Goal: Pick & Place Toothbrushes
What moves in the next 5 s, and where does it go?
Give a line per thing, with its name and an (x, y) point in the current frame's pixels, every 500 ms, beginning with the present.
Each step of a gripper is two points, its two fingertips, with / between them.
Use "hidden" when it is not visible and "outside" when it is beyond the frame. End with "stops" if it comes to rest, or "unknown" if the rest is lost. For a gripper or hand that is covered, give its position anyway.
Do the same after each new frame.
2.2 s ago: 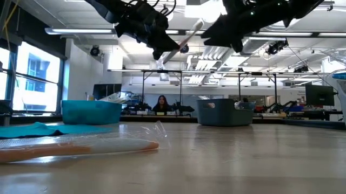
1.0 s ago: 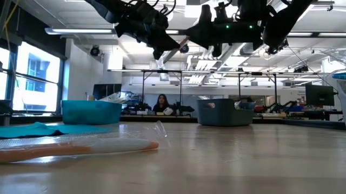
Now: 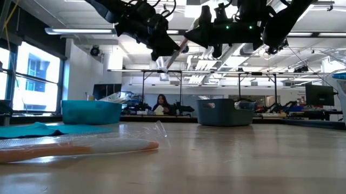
wrapped pink toothbrush: (182, 45) (184, 46) (201, 50) (215, 59) (216, 77) (215, 94) (214, 101) stops
robot's left gripper: (178, 55)/(179, 50) (178, 56)/(179, 49) (170, 56)/(171, 51) (145, 51)/(145, 45) (125, 34)/(124, 27) (121, 36)/(120, 28) (120, 37)/(119, 30) (120, 37)/(119, 30) (120, 38)/(119, 30) stops
robot's right gripper: (185, 35)/(185, 36) (186, 38)/(186, 38) (202, 40)/(202, 40) (213, 51)/(213, 52) (214, 69)/(214, 69) (211, 91)/(212, 91) (210, 82)/(215, 85) (225, 66)/(230, 68) (219, 60)/(221, 64) (212, 71)/(215, 74) (206, 63)/(208, 67)

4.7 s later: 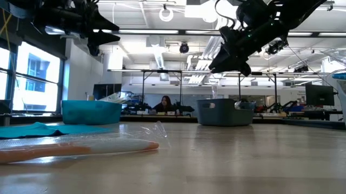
robot's left gripper: (120, 38)/(120, 29) (120, 40)/(121, 31) (125, 30)/(124, 20) (120, 23)/(118, 8) (114, 19)/outside outside (89, 8)/outside (37, 80)/(16, 61) outside outside outside
robot's right gripper: (209, 68)/(212, 72) (201, 54)/(203, 58) (199, 46)/(200, 51) (200, 34)/(200, 41) (204, 24)/(203, 32) (205, 22)/(204, 30) (206, 23)/(204, 31) (208, 28)/(206, 35) (208, 29)/(207, 36) (210, 33)/(209, 40) (211, 35)/(210, 42)

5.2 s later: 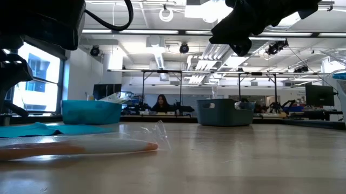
wrapped orange and white toothbrush: (69, 148) (70, 132) (70, 117) (91, 70) (145, 47) (181, 40) (181, 36) (184, 37) stops
robot's left gripper: outside outside (14, 129)/(13, 129) (55, 74)/(55, 74) (129, 53)/(129, 53) (170, 50)/(171, 50) (173, 47)/(173, 47) (181, 49)/(181, 49) stops
robot's right gripper: (211, 35)/(210, 42) (211, 35)/(210, 42) (218, 38)/(216, 45) (235, 10)/(231, 19) (236, 5)/(232, 13) (231, 20)/(229, 26) (233, 38)/(234, 43) (225, 40)/(228, 44) (199, 38)/(204, 44) (188, 27)/(192, 35) (189, 28)/(190, 30)

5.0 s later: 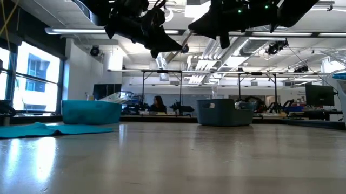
wrapped orange and white toothbrush: (185, 38) (186, 39) (187, 40) (189, 40) (191, 42) (195, 48) (205, 64) (221, 84) (211, 99) stops
robot's left gripper: (181, 49)/(181, 49) (181, 49)/(181, 49) (180, 52)/(180, 51) (181, 51)/(181, 51) (180, 53)/(181, 50) (180, 52)/(181, 49) (155, 62)/(156, 59) (144, 56)/(144, 53) stops
robot's right gripper: (189, 28)/(190, 30) (189, 29)/(189, 30) (189, 30)/(190, 31) (189, 30)/(190, 31) (191, 32)/(192, 33) (195, 38)/(196, 39) (205, 55)/(206, 56) (219, 74)/(220, 75) (210, 92)/(211, 93) (210, 83)/(215, 86) (216, 48)/(219, 52)

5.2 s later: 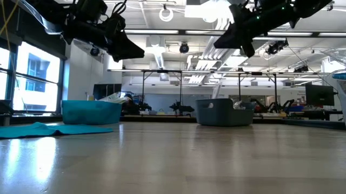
robot's left gripper: (144, 56)/(144, 52) (143, 58)/(144, 55) (143, 58)/(144, 56) (141, 62)/(141, 61) (141, 61)/(141, 61) (132, 55)/(132, 54) (122, 52)/(122, 52) (109, 51)/(109, 50) (98, 48)/(98, 48) (94, 47)/(93, 46) (91, 44)/(91, 43)
robot's right gripper: (214, 46)/(215, 47) (210, 39)/(210, 39) (209, 34)/(209, 34) (209, 33)/(209, 34) (209, 33)/(209, 33) (221, 19)/(221, 19) (231, 17)/(231, 17) (250, 7)/(250, 7) outside outside outside

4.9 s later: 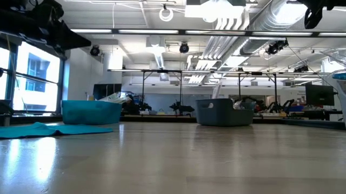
robot's left gripper: (91, 44)/(91, 44) (91, 44)/(91, 44) (91, 45)/(91, 44) (91, 46)/(90, 45) (87, 48)/(87, 47) (88, 43)/(88, 42) (95, 63)/(95, 63) (95, 66)/(95, 66) (95, 63)/(95, 63) (90, 57)/(89, 56) (90, 57)/(90, 56)
robot's right gripper: outside (278, 6)/(277, 7) (266, 38)/(266, 38) (264, 54)/(264, 54) stops

